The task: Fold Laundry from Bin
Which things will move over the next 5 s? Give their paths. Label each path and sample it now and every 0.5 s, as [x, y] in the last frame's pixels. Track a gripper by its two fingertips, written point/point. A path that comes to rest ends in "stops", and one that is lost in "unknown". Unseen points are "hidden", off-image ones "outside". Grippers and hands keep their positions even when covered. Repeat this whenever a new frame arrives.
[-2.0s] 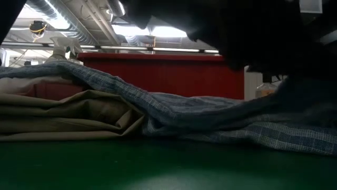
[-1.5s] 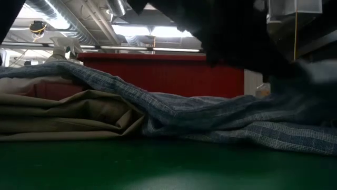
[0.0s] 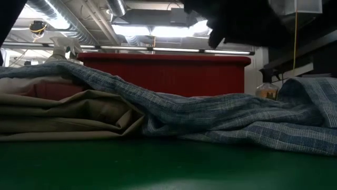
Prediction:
blue plaid garment: [217, 112] [217, 112] [212, 114] [207, 114] stops
left gripper: [295, 45]/[269, 46] [311, 45]/[292, 53] [315, 103]/[295, 103] [304, 128]/[287, 122] [269, 19]/[255, 23] [197, 24]/[203, 11] [185, 32]/[199, 7] [192, 33]/[210, 13] [141, 26]/[144, 9] [90, 18]/[79, 6] [42, 58]/[29, 53]

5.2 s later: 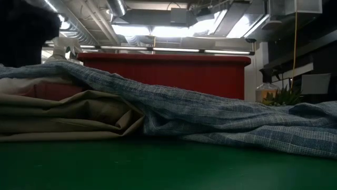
blue plaid garment: [205, 113] [205, 113] [206, 113] [205, 113] [206, 113] [206, 113] [207, 113] [205, 113] [199, 110] [189, 105] [191, 98]
folded red garment: [52, 91] [52, 91] [55, 90] [55, 90] [55, 90] [55, 90] [57, 90] stops
folded white garment: [29, 83] [29, 83] [32, 82] [32, 82] [32, 82] [32, 82] [34, 81] stops
left gripper: [24, 79]/[11, 77] [13, 87]/[3, 84] [21, 87]/[11, 84] [24, 82]/[13, 80] [25, 84]/[14, 82] [26, 86]/[15, 84] [32, 87]/[24, 85] [34, 78]/[29, 78] [41, 58]/[37, 58] [68, 23]/[64, 23] [125, 4]/[121, 5]

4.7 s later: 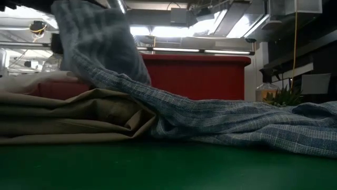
blue plaid garment: [184, 102] [196, 96] [212, 96] [228, 101] [230, 104] [233, 107] [234, 108] [234, 108] [242, 108] [243, 106] [244, 105]
folded khaki garment: [76, 117] [76, 117] [76, 117] [76, 117] [76, 117] [76, 117] [76, 117] [76, 117] [68, 121] stops
left gripper: [84, 6]/[80, 7] [152, 2]/[148, 3] [213, 18]/[209, 19] [235, 41]/[231, 43] [212, 32]/[207, 34] [188, 24]/[182, 25] [136, 24]/[130, 25] [147, 52]/[143, 53] [147, 110]/[143, 110] [147, 114]/[143, 114] [146, 116]/[142, 116]
right gripper: outside outside outside outside outside outside [246, 40]/[251, 42] [199, 52]/[203, 53] [204, 73]/[210, 73] [208, 78]/[217, 80] [211, 79]/[223, 82]

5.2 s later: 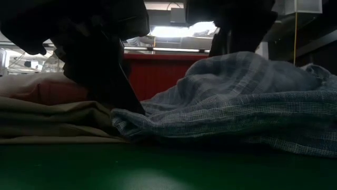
blue plaid garment: [244, 105] [245, 107] [242, 107] [242, 107] [242, 107] [242, 107] [242, 107] [242, 107] [242, 107] [244, 109] [246, 112]
folded khaki garment: [67, 122] [67, 122] [67, 120] [67, 120] [67, 120] [67, 120] [67, 120] [67, 120] [67, 120] [64, 123] [61, 125]
folded red garment: [55, 93] [55, 93] [54, 92] [54, 92] [54, 92] [54, 92] [54, 92] [54, 92] [54, 92] [51, 95] [48, 96]
left gripper: [146, 116]/[142, 116] [146, 116]/[142, 116] [146, 93]/[142, 94] [152, 72]/[148, 75] [156, 70]/[152, 73] [156, 70]/[152, 73] [156, 70]/[152, 73] [157, 70]/[153, 73] [156, 74]/[152, 77] [151, 112]/[147, 113] [148, 125]/[144, 125]
right gripper: [212, 77]/[224, 79] [255, 50]/[267, 53] [277, 21]/[289, 24] [267, 6]/[297, 29] [268, 51]/[278, 50] [291, 61]/[306, 63] [295, 73]/[311, 76] [291, 86]/[309, 89] [284, 90]/[300, 92] [289, 94]/[299, 95] [306, 89]/[313, 90]

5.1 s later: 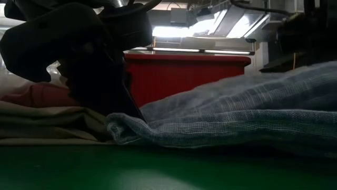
blue plaid garment: [246, 113] [242, 115] [238, 114] [237, 114] stops
left gripper: [147, 125]/[143, 125] [146, 120]/[142, 120] [145, 113]/[141, 114] [147, 109]/[143, 110] [148, 108]/[144, 109] [148, 107]/[144, 108] [148, 107]/[144, 108] [148, 108]/[144, 110] [163, 47]/[159, 52] [182, 52]/[176, 62] [183, 64]/[174, 76]
right gripper: [311, 87]/[317, 88] [328, 90]/[334, 91] [331, 92]/[336, 93] outside outside outside outside outside outside outside outside

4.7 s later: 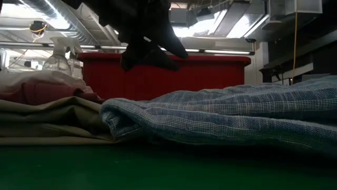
blue plaid garment: [235, 115] [235, 115] [235, 115] [235, 113] [234, 113] [229, 114] [206, 111] [198, 108] [195, 106] [192, 104] [192, 99]
folded khaki garment: [61, 122] [61, 122] [61, 122] [61, 122] [61, 122] [63, 120] [50, 117] [46, 116] stops
folded red garment: [46, 94] [46, 94] [46, 94] [45, 93] [45, 93] [41, 92] [25, 91] [21, 91] stops
folded white garment: [33, 79] [33, 79] [33, 79] [33, 79] [33, 79] [32, 78] [25, 78] stops
left gripper: [187, 58]/[179, 70] [180, 68]/[171, 80] [166, 88]/[151, 98] [153, 111]/[134, 110] [147, 112]/[138, 112] [140, 102]/[134, 102] [123, 78]/[118, 78] [122, 68]/[116, 68] [125, 62]/[120, 62] [128, 55]/[123, 55] [133, 45]/[128, 45]

